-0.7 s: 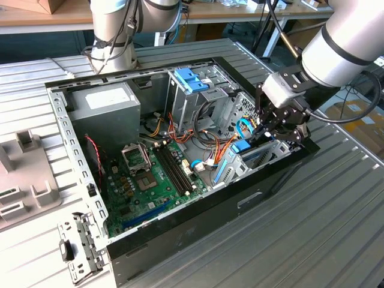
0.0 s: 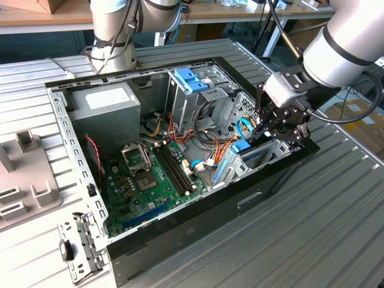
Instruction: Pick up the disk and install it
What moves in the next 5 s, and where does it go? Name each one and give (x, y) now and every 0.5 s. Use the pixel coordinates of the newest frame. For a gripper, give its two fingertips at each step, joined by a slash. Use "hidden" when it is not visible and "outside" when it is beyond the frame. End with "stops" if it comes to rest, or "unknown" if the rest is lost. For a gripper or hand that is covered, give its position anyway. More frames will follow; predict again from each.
gripper: (260, 132)/(262, 134) (261, 130)/(263, 132) (260, 130)/(262, 133) (259, 129)/(263, 135) (261, 126)/(265, 131) (262, 127)/(263, 128) (262, 129)/(262, 129) (261, 130)/(261, 131) (261, 131)/(261, 131) (264, 128)/(264, 128) (270, 123)/(270, 124)

